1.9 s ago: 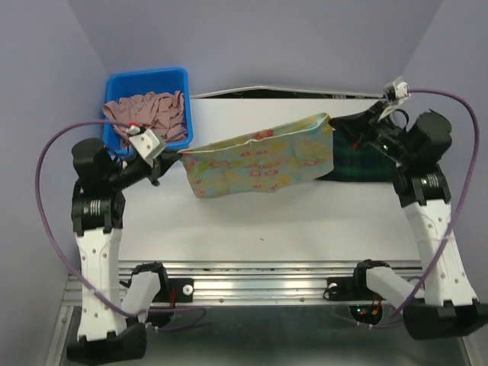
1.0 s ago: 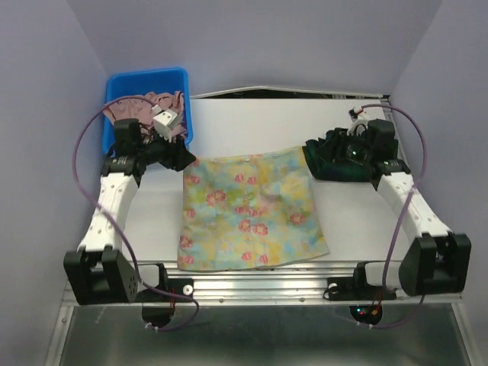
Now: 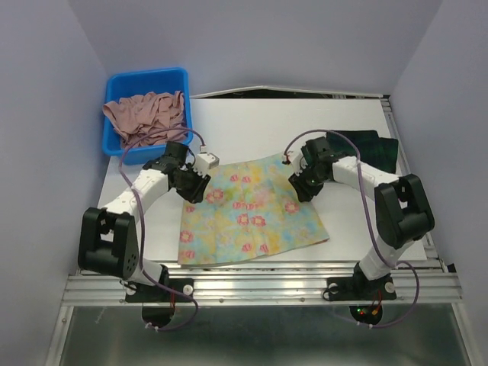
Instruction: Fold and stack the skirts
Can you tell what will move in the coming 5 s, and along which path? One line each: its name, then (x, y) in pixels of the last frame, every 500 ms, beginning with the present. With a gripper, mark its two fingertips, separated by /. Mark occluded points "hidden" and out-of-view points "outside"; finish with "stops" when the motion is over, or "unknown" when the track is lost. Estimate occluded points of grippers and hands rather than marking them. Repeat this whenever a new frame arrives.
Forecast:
pastel floral skirt: (247, 212) (243, 205) (241, 203) (241, 203) (238, 210) (246, 225) stops
robot's left gripper: (197, 195)/(202, 200) (210, 176)/(214, 178) (223, 166)/(230, 172) (208, 190)/(216, 196) (218, 184)/(225, 190) (228, 202)/(233, 210) (215, 154)/(222, 164) (205, 159)/(210, 167) (199, 158)/(203, 166) (203, 166)/(203, 167) (204, 166)/(204, 166)
robot's right gripper: (299, 200)/(304, 194) (292, 232)/(294, 227) (278, 210)/(280, 206) (291, 207)/(292, 205) (279, 259)/(279, 256) (282, 202)/(282, 199) (289, 168)/(291, 166) (289, 171)/(291, 167) (289, 172)/(291, 168) (289, 169)/(294, 162) (292, 169)/(295, 163)

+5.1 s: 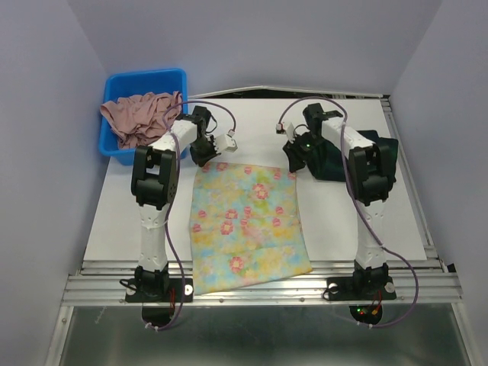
pastel floral skirt: (248, 228) (249, 227) (249, 226) (257, 195) (255, 189) (259, 207) (260, 210) (260, 210) (258, 213) (257, 218) (257, 218)
robot's left gripper: (204, 166)/(204, 166) (206, 165)/(206, 165) (211, 163)/(211, 163) (207, 138)/(207, 138) (201, 145)/(201, 145) (207, 211)/(207, 211) (210, 236)/(210, 236) (215, 222)/(215, 222) (217, 239)/(214, 252) (219, 221)/(220, 226) (219, 213)/(220, 214)
robot's right gripper: (291, 172)/(294, 165) (291, 170)/(292, 170) (292, 169)/(292, 169) (298, 139)/(298, 139) (303, 139)/(303, 139) (306, 193)/(306, 193) (303, 215)/(303, 215) (302, 198)/(302, 198) (307, 214)/(308, 210) (295, 185)/(298, 177) (292, 203)/(294, 198)

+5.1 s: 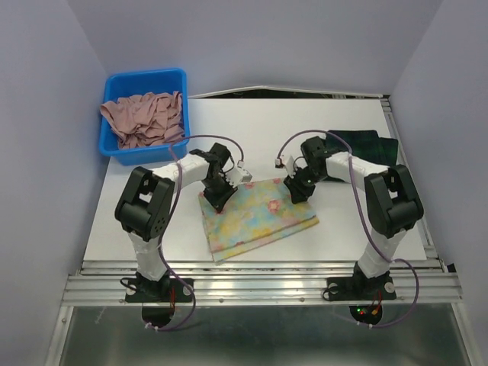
pastel floral skirt: (257, 218) (251, 201) (251, 201) (253, 202) (256, 204) stops
robot's left gripper: (220, 209)/(221, 210) (234, 153)/(238, 157) (213, 175)/(213, 175) (220, 196)/(220, 196) (226, 188)/(226, 188) (224, 185)/(224, 185) (226, 195)/(226, 195) stops
robot's right gripper: (292, 203)/(295, 199) (273, 239)/(275, 232) (266, 201)/(269, 197) (269, 212)/(272, 210) (260, 195)/(264, 192) (238, 178)/(244, 177) (228, 192)/(234, 192) (230, 190)/(232, 190) (228, 191)/(230, 191) (231, 188)/(238, 187) (231, 188)/(234, 188)

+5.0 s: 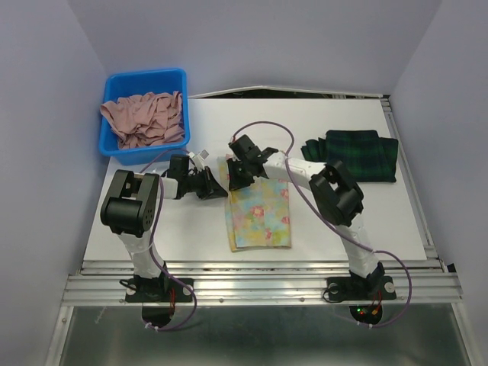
blue plastic bin: (144, 117) (144, 117) (144, 117) (144, 119) (144, 123) (151, 127) (157, 123) (147, 115) stops
dusty pink skirt: (145, 120) (145, 120) (145, 120) (145, 120) (145, 119) (151, 122) (155, 122) (147, 117) stops
robot's left gripper: (227, 194)/(227, 194) (227, 194)/(227, 194) (226, 194)/(226, 194) (226, 194)/(226, 194) (215, 198)/(223, 196) (209, 188)/(223, 197) (207, 204)/(216, 207) (215, 214)/(219, 210) (232, 228)/(233, 227) (229, 201)/(229, 201) (226, 197)/(226, 197)
robot's right gripper: (231, 188)/(234, 188) (231, 188)/(231, 188) (229, 186)/(229, 186) (226, 186)/(226, 186) (224, 183)/(231, 182) (250, 181)/(258, 176) (252, 192)/(260, 189) (251, 188)/(260, 185) (252, 189)/(261, 186) (261, 196)/(267, 192) (252, 203)/(254, 202)

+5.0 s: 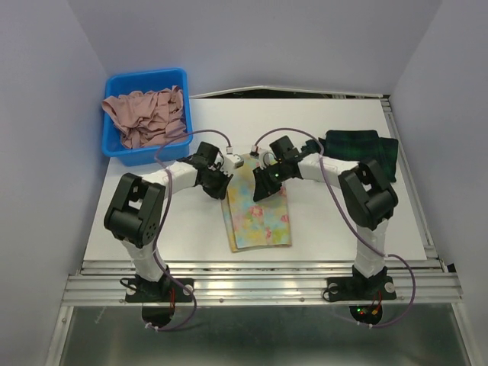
pastel floral skirt: (255, 202) (245, 207) (247, 191) (247, 191) (245, 191) (243, 191) (243, 191) (243, 187) (244, 187) (243, 193) (237, 193)
robot's left gripper: (225, 198)/(225, 198) (209, 181)/(218, 192) (198, 208)/(196, 227) (217, 202)/(213, 219) (229, 215)/(228, 217) (231, 219)/(231, 219) (231, 224)/(231, 224) (230, 188)/(230, 188) (232, 185)/(232, 185) (224, 216)/(225, 218) (224, 217)/(223, 232)
robot's right gripper: (254, 200)/(256, 199) (242, 208)/(244, 207) (242, 194)/(244, 192) (243, 194)/(244, 192) (242, 195)/(244, 193) (241, 192)/(245, 189) (243, 188)/(246, 190) (246, 195)/(247, 195) (249, 203)/(251, 202) (245, 197)/(248, 196) (244, 191)/(246, 190)

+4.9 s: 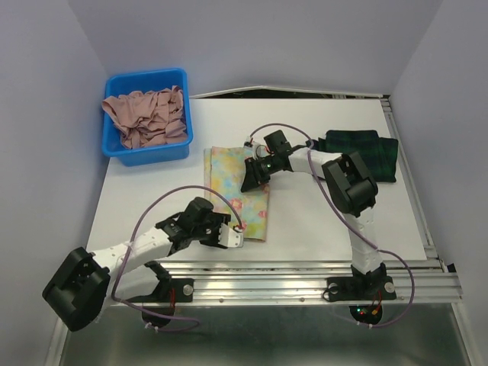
pastel floral skirt: (237, 193) (237, 193) (237, 193) (237, 194) (238, 198) (239, 206) (239, 211) stops
robot's left gripper: (222, 219)/(220, 234) (229, 221)/(225, 236) (236, 226)/(233, 243) (239, 231)/(239, 231) (246, 226)/(246, 226) (244, 235)/(243, 235) (237, 244)/(237, 244) (242, 221)/(242, 221) (241, 193)/(241, 193) (238, 188)/(239, 196) (227, 165)/(232, 173)
robot's right gripper: (244, 191)/(247, 190) (244, 191)/(247, 190) (244, 191)/(247, 190) (244, 191)/(247, 190) (248, 202)/(250, 201) (249, 207)/(252, 204) (248, 165)/(254, 161) (242, 193)/(243, 191) (243, 196)/(244, 195) (241, 196)/(244, 191) (259, 161)/(268, 154)

